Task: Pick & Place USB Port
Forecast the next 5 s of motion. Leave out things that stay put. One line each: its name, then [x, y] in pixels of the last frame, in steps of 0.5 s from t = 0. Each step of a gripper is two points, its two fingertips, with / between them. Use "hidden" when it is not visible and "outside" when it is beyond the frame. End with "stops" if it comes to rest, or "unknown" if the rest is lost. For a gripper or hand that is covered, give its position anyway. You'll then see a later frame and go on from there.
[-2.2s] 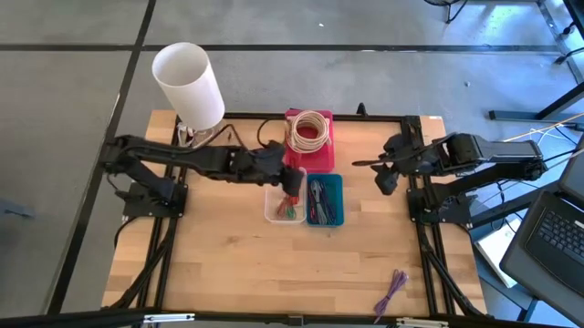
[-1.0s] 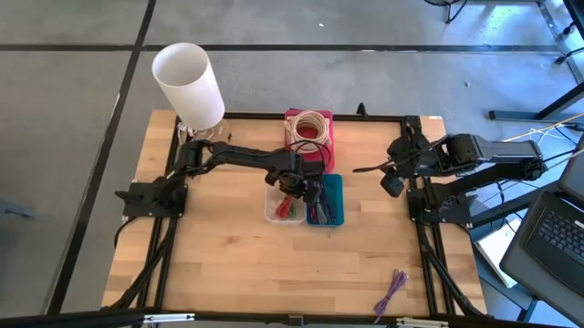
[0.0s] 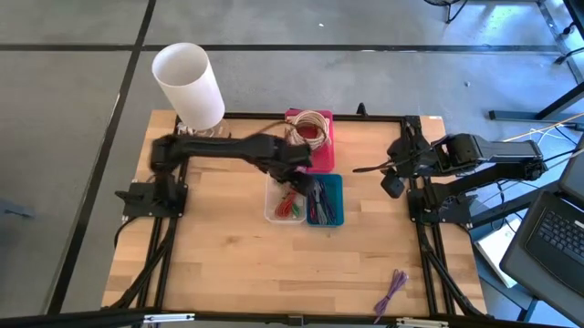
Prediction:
purple cable bundle: [391, 292] [391, 292] [391, 292] [391, 292] [391, 292] [391, 292] [391, 292] [391, 292] [391, 292] [380, 271] [357, 202]
robot's left gripper: [291, 182]/[299, 187] [251, 151]/[258, 160] [220, 129]/[227, 140] [216, 123]/[223, 133] [217, 124]/[224, 134] [217, 124]/[225, 134] [220, 129]/[227, 136] [233, 140]/[240, 148] [232, 139]/[240, 147] [234, 143]/[240, 152] [235, 144]/[241, 153]
robot's right gripper: [381, 171]/[388, 161] [391, 227]/[399, 220] [369, 282]/[380, 282] [377, 292]/[385, 291] [393, 289]/[398, 288] [389, 295]/[394, 293] [398, 289]/[395, 284] [396, 306]/[387, 295] [392, 296]/[387, 289] [395, 267]/[395, 266] [361, 195]/[361, 195]

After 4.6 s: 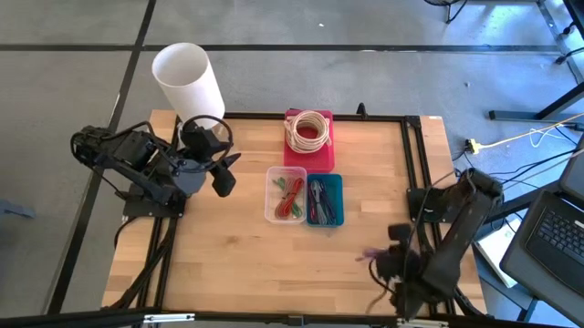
purple cable bundle: [377, 265] [352, 186] [327, 177] [318, 174] [316, 172] [313, 165] [287, 149] [283, 162] [289, 197] stops
robot's left gripper: [234, 145]/[241, 154] [237, 143]/[243, 152] [277, 144]/[280, 157] [319, 162]/[317, 175] [322, 166]/[322, 168] [322, 166]/[322, 167] [284, 142]/[284, 143] [292, 155]/[293, 155] [296, 185]/[297, 186] [294, 192]/[294, 192] [293, 194]/[294, 195]
robot's right gripper: [392, 253]/[392, 252] [354, 189]/[354, 189] [320, 172]/[320, 171] [316, 167]/[316, 166] [315, 166]/[315, 165] [315, 165]/[318, 148] [374, 136]/[388, 119] [382, 143]/[393, 126] [391, 152]/[401, 136] [391, 159]/[400, 143] [390, 159]/[399, 143]

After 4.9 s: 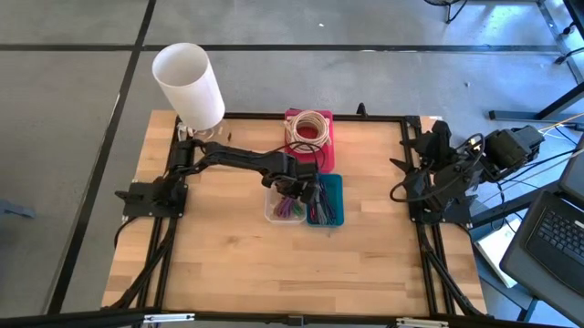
robot's left gripper: [293, 194]/[294, 195] [289, 193]/[294, 196] [293, 169]/[300, 174] [267, 146]/[272, 155] [247, 130]/[250, 141] [248, 130]/[251, 140] [251, 128]/[252, 141] [230, 157]/[230, 168] [229, 173]/[229, 183] [232, 184]/[231, 194] [232, 182]/[231, 191]
robot's right gripper: [390, 159]/[399, 143] [390, 159]/[399, 143] [390, 160]/[399, 144] [390, 162]/[399, 145] [392, 179]/[397, 162] [393, 184]/[397, 167] stops

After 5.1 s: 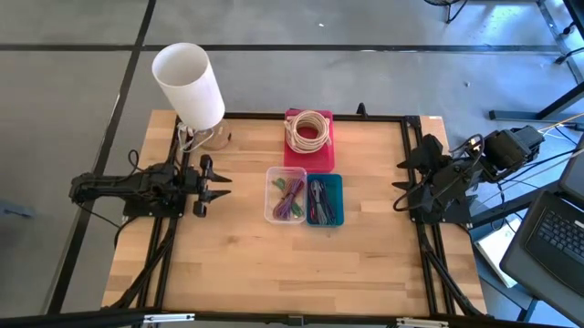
robot's right gripper: [393, 184]/[397, 167] [363, 180]/[366, 161] [325, 198]/[318, 179] [389, 184]/[364, 172] [355, 174]/[344, 161] [364, 184]/[356, 171] [371, 190]/[363, 177] [377, 194]/[369, 181] [372, 194]/[367, 181] [367, 191]/[366, 178] [367, 191]/[366, 178]

